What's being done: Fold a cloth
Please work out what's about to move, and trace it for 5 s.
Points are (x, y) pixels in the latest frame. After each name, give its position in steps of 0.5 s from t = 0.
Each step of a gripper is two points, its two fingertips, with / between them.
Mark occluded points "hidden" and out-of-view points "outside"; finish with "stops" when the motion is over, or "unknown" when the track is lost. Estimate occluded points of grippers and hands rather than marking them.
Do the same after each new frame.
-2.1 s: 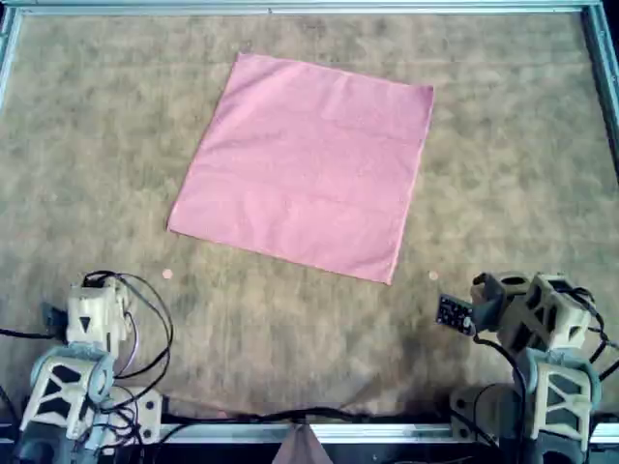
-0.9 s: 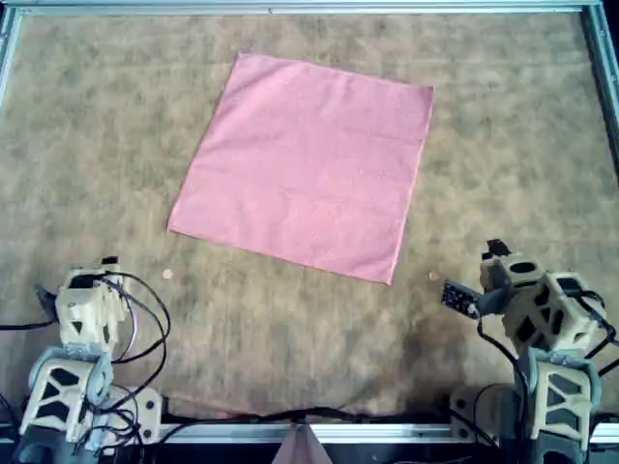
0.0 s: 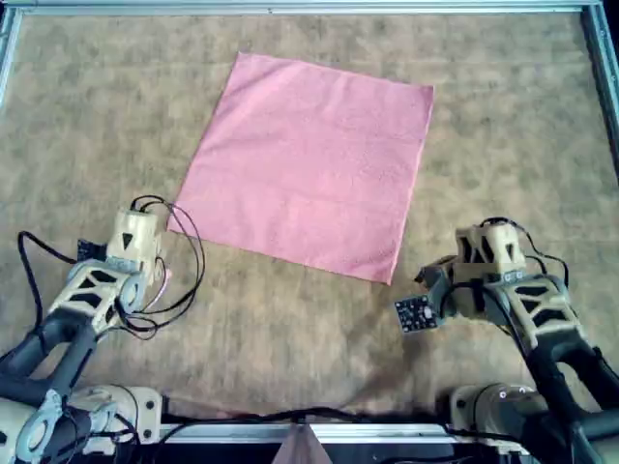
left gripper: (161, 244)/(146, 238) (167, 238)/(153, 230) (173, 233)/(160, 222) (181, 231)/(169, 217) (190, 234)/(178, 215) (192, 232)/(182, 219) (193, 230)/(187, 223) (195, 227)/(189, 221) (197, 223)/(191, 218) stops
right gripper: (416, 280)/(423, 271) (401, 279)/(407, 269) (387, 278)/(391, 268) (374, 273)/(378, 263) (366, 265)/(370, 256) (366, 264)/(370, 257) (366, 264)/(370, 258) (366, 259)/(369, 253) (366, 252)/(369, 246) (367, 246)/(369, 240) (378, 236)/(381, 231)

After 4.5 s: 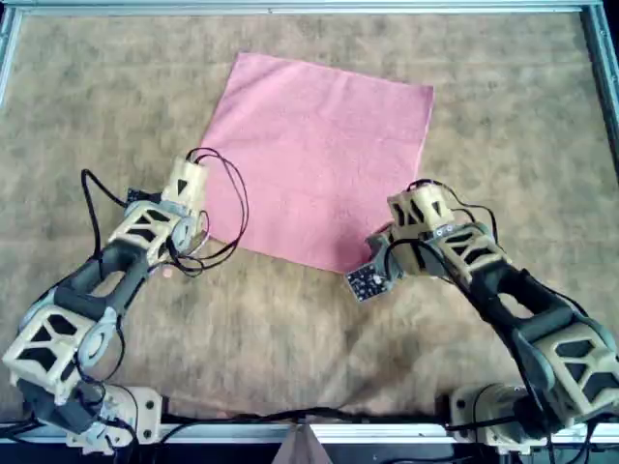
pink cloth: (307, 165) (308, 162) (307, 175) (305, 175) (305, 157) (306, 136) (306, 132) (306, 130) (306, 127) stops
left gripper: (198, 218)/(192, 215) (196, 220)/(191, 216) (210, 246)/(204, 243) (210, 246)/(204, 243) (232, 186)/(226, 182) (233, 129)/(227, 126) (218, 108)/(212, 106) (219, 103)/(213, 101) (210, 97)/(204, 95) (207, 98)/(195, 95) (181, 103)/(165, 100)
right gripper: (367, 246)/(369, 240) (378, 236)/(381, 231) (398, 232)/(399, 226) (397, 228)/(399, 222) (388, 173)/(392, 166) (384, 127)/(388, 121) (378, 107)/(383, 102) (383, 102)/(387, 96) (384, 98)/(389, 91) (400, 85)/(406, 69) (417, 100)/(427, 83)

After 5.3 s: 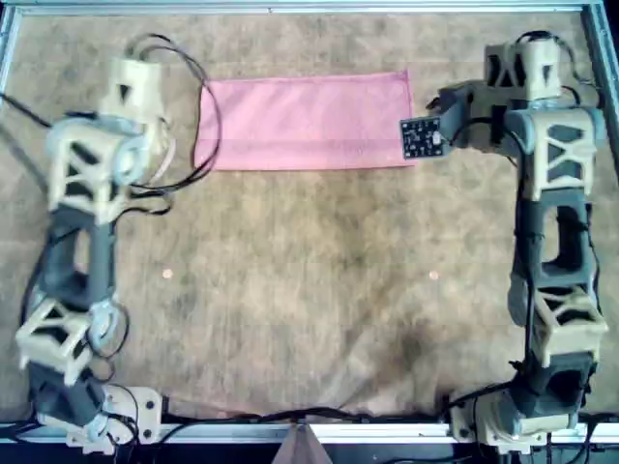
left gripper: (164, 106)/(147, 102) (85, 193)/(64, 186) (110, 211)/(91, 200) (131, 226)/(115, 213) (136, 237)/(125, 223) (154, 218)/(143, 206) (181, 183)/(168, 173) (201, 167)/(187, 156) (211, 163)/(197, 150) (214, 156)/(204, 147) (213, 151)/(207, 147)
right gripper: (427, 108)/(439, 92) (467, 188)/(479, 157) (474, 200)/(485, 179) (477, 212)/(489, 199) (469, 222)/(480, 208) (442, 213)/(450, 193) (423, 190)/(426, 170) (414, 173)/(417, 154) (403, 168)/(403, 150) (396, 160)/(396, 143) (394, 152)/(395, 142)

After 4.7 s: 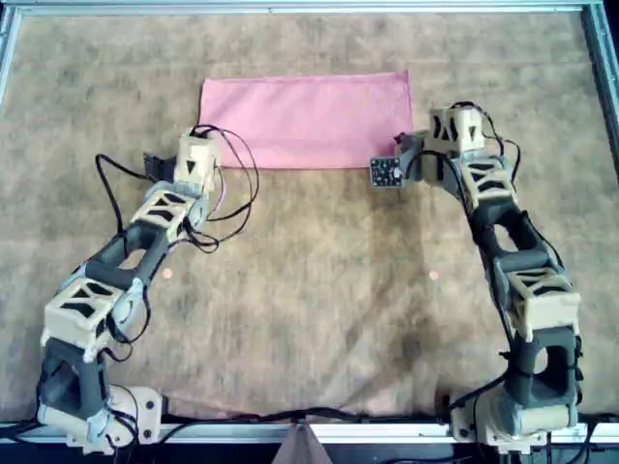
pink cloth: (307, 122) (307, 122) (307, 122) (307, 128) (306, 143) (303, 165) (301, 183) (305, 194) stops
left gripper: (214, 152)/(207, 146) (213, 151)/(207, 147) (212, 151)/(206, 148) (210, 159)/(204, 155) (206, 176)/(200, 172) (200, 196)/(194, 192) (197, 217)/(190, 212) (205, 233)/(194, 224) (186, 242)/(177, 230) (166, 238)/(156, 226) (146, 230)/(134, 219)
right gripper: (396, 155)/(396, 138) (393, 150)/(395, 144) (398, 151)/(399, 145) (402, 156)/(404, 150) (405, 168)/(407, 162) (405, 188)/(407, 183) (401, 208)/(402, 201) (404, 218)/(405, 210) (414, 249)/(410, 234) (422, 257)/(418, 240) (429, 259)/(427, 241)

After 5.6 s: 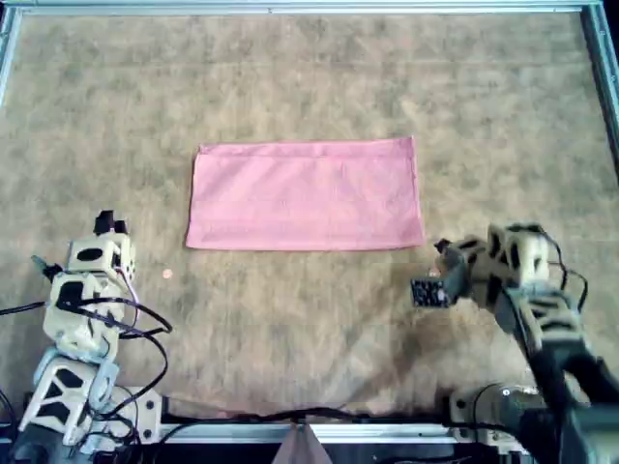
pink cloth: (306, 196) (306, 196) (306, 196) (306, 197) (302, 191) (276, 188) (257, 187) (249, 196) stops
right gripper: (437, 261)/(438, 243) (427, 251)/(426, 232) (411, 246)/(409, 226) (407, 241)/(409, 234) (400, 197)/(404, 191) (318, 176)/(322, 170) (243, 181)/(247, 174) (217, 229)/(218, 221) (218, 228)/(213, 211) (269, 195)/(264, 180) (366, 178)/(363, 166)

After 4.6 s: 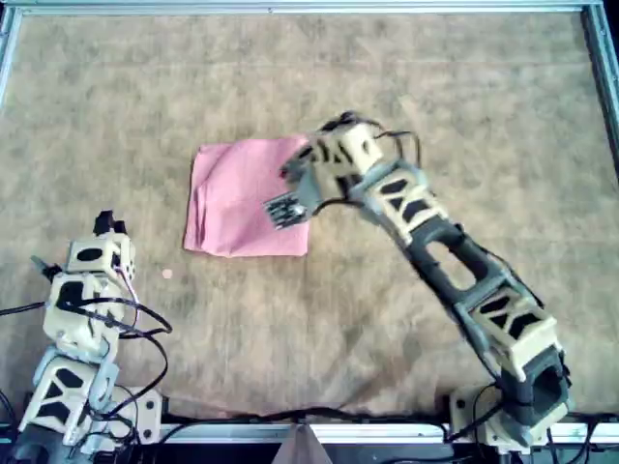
left gripper: (121, 221)/(107, 211) (121, 221)/(107, 211) (121, 221)/(107, 211) (121, 222)/(108, 212) (121, 230)/(110, 221) (114, 251)/(106, 248) (111, 282)/(103, 280) (110, 291)/(103, 290) stops
right gripper: (286, 184)/(281, 170) (386, 177)/(384, 165) (482, 160)/(482, 145) (479, 195)/(491, 184) (468, 222)/(478, 215) (476, 230)/(484, 225) (474, 264)/(482, 258) (471, 276)/(479, 270) (469, 282)/(477, 276) stops

